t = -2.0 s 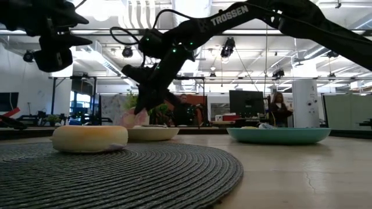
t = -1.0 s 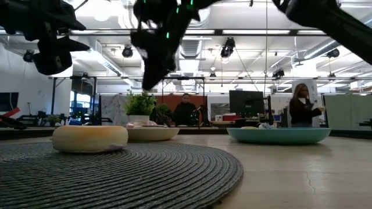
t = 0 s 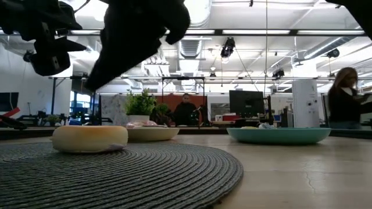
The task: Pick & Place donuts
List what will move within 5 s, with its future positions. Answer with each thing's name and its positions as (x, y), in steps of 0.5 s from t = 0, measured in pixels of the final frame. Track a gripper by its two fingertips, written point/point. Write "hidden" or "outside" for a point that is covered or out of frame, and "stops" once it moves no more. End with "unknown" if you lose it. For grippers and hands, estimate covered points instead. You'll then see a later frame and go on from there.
golden tan donut: (90, 139) (90, 139) (90, 139) (92, 138) (101, 84) (127, 32) (143, 22) (143, 24) (141, 19) (139, 15) (137, 13)
robot's left gripper: (82, 45)/(79, 30) (85, 47)/(83, 32) (87, 50)/(85, 36) (87, 51)/(85, 37) (87, 27)/(84, 11) (93, 23)/(91, 16) (111, 29)/(115, 30) (119, 21)/(126, 22) (125, 21)/(132, 23) (126, 22)/(134, 23) (129, 20)/(137, 22)
robot's right gripper: (91, 87)/(91, 86) (94, 121)/(95, 108) (85, 137)/(88, 124) (88, 136)/(93, 133) (87, 68)/(87, 68) (136, 18)/(136, 19) (148, 20)/(148, 20) (151, 17)/(151, 17) (146, 14)/(146, 14) (144, 8)/(144, 9) (142, 8)/(142, 8)

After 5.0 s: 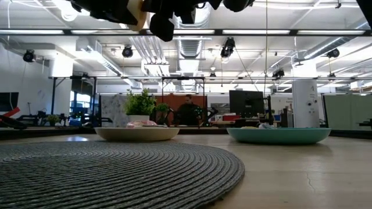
pink frosted donut: (142, 125) (142, 125) (142, 125) (142, 125) (148, 125) (151, 125) stops
golden tan donut: (137, 13) (131, 18) (126, 46) (116, 91) (124, 117) (132, 117) (135, 119) (135, 121) stops
beige plate: (137, 134) (137, 134) (137, 134) (137, 134) (146, 134) (154, 134) stops
robot's left gripper: (129, 20)/(137, 22) (130, 17)/(133, 18) (123, 30)/(124, 30) (111, 93)/(111, 94) (118, 125)/(119, 129) (132, 117)/(132, 119) (133, 115)/(135, 117) (136, 106)/(138, 104) (127, 107)/(130, 104) (122, 39)/(119, 20) (99, 37)/(96, 14)
robot's right gripper: (142, 8)/(142, 8) (138, 9)/(138, 10) (143, 9)/(147, 19) (185, 10)/(196, 24) (181, 15)/(193, 29) (181, 14)/(193, 28) (181, 13)/(193, 27) (183, 16)/(195, 30) (188, 17)/(201, 31) outside/(206, 4) (227, 5)/(235, 27)

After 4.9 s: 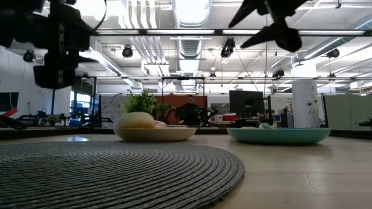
robot's left gripper: (96, 58)/(98, 37) outside (100, 5)/outside (105, 13)/outside (108, 15)/outside (108, 23)/(101, 7) (108, 26)/(101, 9) outside (88, 39)/(75, 32) (90, 55)/(80, 49) (94, 58)/(85, 53)
robot's right gripper: (227, 29)/(238, 47) outside (273, 0)/(267, 21) (283, 33)/(279, 49) (285, 40)/(282, 54) (289, 29)/(287, 44) stops

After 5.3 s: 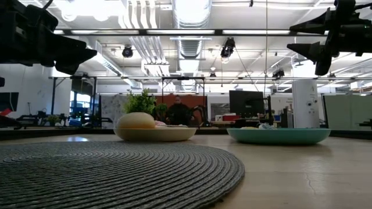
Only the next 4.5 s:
robot's right gripper: (288, 30)/(286, 45) (288, 30)/(286, 45) (288, 30)/(286, 45) (289, 29)/(287, 44) (288, 31)/(287, 43) (320, 30)/(301, 41) (315, 38)/(297, 48) stops

